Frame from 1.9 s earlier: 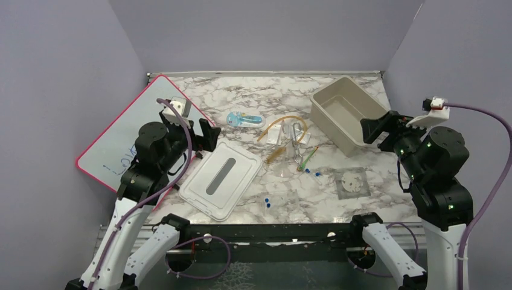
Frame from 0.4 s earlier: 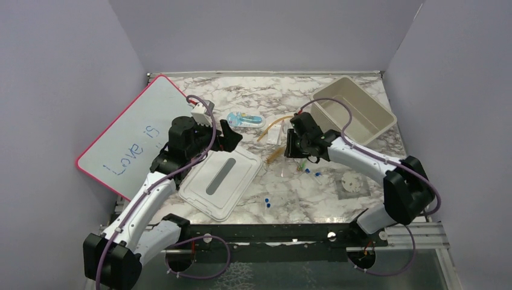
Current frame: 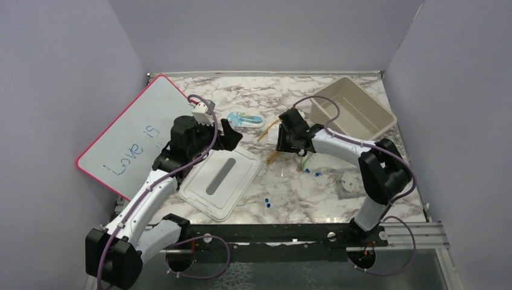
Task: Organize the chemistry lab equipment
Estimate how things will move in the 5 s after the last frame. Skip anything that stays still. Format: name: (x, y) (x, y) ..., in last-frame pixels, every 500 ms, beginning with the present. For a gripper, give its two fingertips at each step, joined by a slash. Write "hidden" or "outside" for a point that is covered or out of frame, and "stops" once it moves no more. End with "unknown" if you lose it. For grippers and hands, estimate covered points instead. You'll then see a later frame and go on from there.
tan test tube brush: (281, 150) (281, 149) (280, 148) (276, 150) (272, 151) (271, 151) (269, 148) (288, 109) (347, 96) hidden (352, 127)
robot's right gripper: (277, 148)/(285, 149) (277, 143)/(284, 146) (276, 144)/(282, 146) (277, 136)/(277, 136) (267, 135)/(275, 137) (269, 142)/(274, 143) (270, 140)/(270, 140) (277, 98)/(277, 98) (346, 77)/(346, 77) (346, 103)/(346, 103) (338, 116)/(342, 114)

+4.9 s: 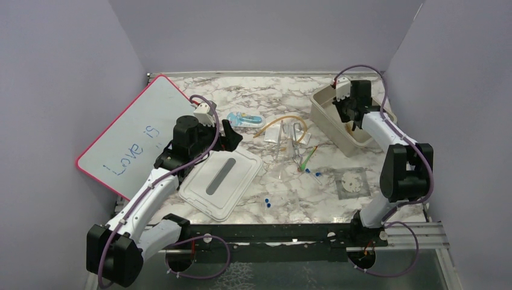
clear plastic syringe: (289, 139) (289, 139) (289, 139) (289, 139) (289, 139) (290, 138) (325, 105) (349, 96) (351, 115) (347, 123) (348, 124)
robot's left gripper: (223, 133)/(242, 136) (223, 133)/(242, 136) (217, 132)/(237, 133) (215, 133)/(236, 134) (221, 134)/(241, 136) (222, 134)/(241, 136) (222, 133)/(241, 136) (223, 134)/(242, 137) (228, 136)/(247, 139) (232, 127)/(250, 131) (232, 127)/(251, 131)
robot's right gripper: (340, 114)/(342, 113) (340, 103)/(349, 100) (307, 116)/(316, 116) (284, 141)/(294, 141) (286, 140)/(292, 140) (287, 138)/(291, 138) (301, 100)/(304, 99) (357, 96)/(360, 96) (344, 121)/(347, 119) (340, 117)/(350, 113) (325, 100)/(333, 98)

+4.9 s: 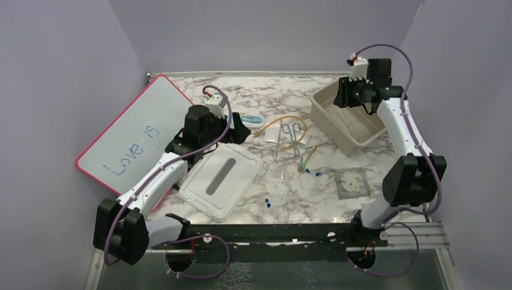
metal crucible tongs: (295, 142) (295, 142) (295, 143) (295, 143) (293, 144) (292, 131) (294, 102) (329, 85) (354, 89) (353, 109) (351, 121)
robot's right gripper: (333, 102)/(342, 101) (290, 131)/(295, 131) (290, 149)/(297, 149) (291, 149)/(299, 148) (292, 147)/(294, 147) (292, 139)/(293, 139) (293, 106)/(294, 106) (318, 84)/(319, 83) (357, 88)/(358, 88) (355, 108)/(356, 107) (353, 118)/(354, 118)

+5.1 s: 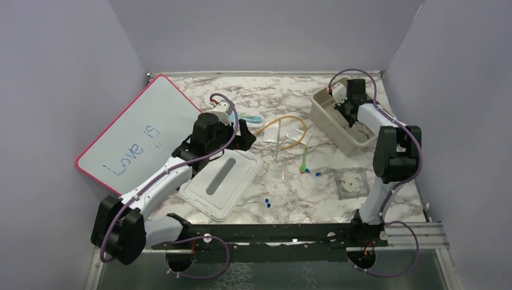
clear plastic syringe: (348, 124) (348, 124) (348, 124) (346, 124) (342, 123) (337, 123) (331, 123) (327, 122) stops
metal crucible tongs: (350, 122) (348, 122) (348, 122) (348, 121) (346, 119) (342, 119) (337, 118) stops
beige plastic bin: (352, 115) (352, 115) (352, 115) (351, 114) (348, 113) (344, 112) (341, 112) stops
robot's right gripper: (352, 118)/(354, 116) (348, 109)/(358, 103) (334, 104)/(349, 97) (324, 118)/(333, 113) (322, 112)/(325, 110) (309, 108)/(313, 107) (303, 104)/(312, 103) (285, 108)/(294, 106) (272, 141)/(278, 140) (275, 145)/(279, 144) (277, 142)/(277, 142)

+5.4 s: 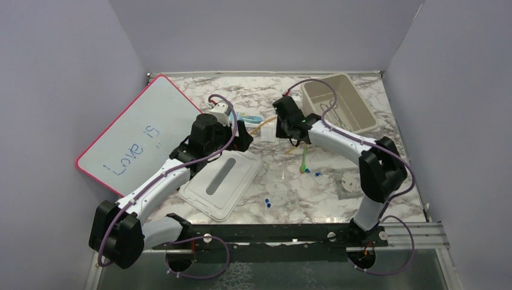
slim metal tweezers: (278, 125) (302, 84) (329, 88) (332, 107) (335, 115) hidden (337, 117) stops
amber rubber tubing: (285, 128) (285, 128) (285, 128) (285, 128) (285, 128) (285, 128) (285, 128) (285, 128) (285, 128) (285, 125) (290, 107)
robot's right gripper: (280, 132)/(280, 132) (304, 94)/(304, 94) (337, 95)/(337, 95) (326, 118)/(327, 118) (323, 121)/(329, 119) (316, 102)/(321, 102) (290, 118)/(296, 116) (299, 125)/(305, 123) (300, 125)/(304, 123) (302, 124)/(302, 124) (301, 97)/(301, 97)

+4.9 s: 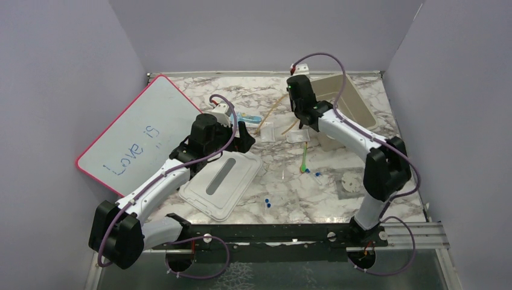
amber rubber tubing: (285, 111) (306, 94) (335, 86) (343, 98) (335, 109) (332, 110) stops
green plastic spoon: (304, 159) (304, 159) (304, 159) (304, 159) (304, 159) (304, 159) (304, 159) (304, 159) (303, 158) (300, 150) (299, 124)
robot's right gripper: (300, 99)/(300, 99) (318, 80)/(318, 80) (359, 66)/(359, 66) (362, 86)/(362, 86) (345, 101)/(347, 101) (343, 87)/(351, 88) (308, 108)/(315, 108) (297, 150)/(305, 150) (301, 156)/(306, 156) (298, 152)/(298, 152) (309, 110)/(309, 110)

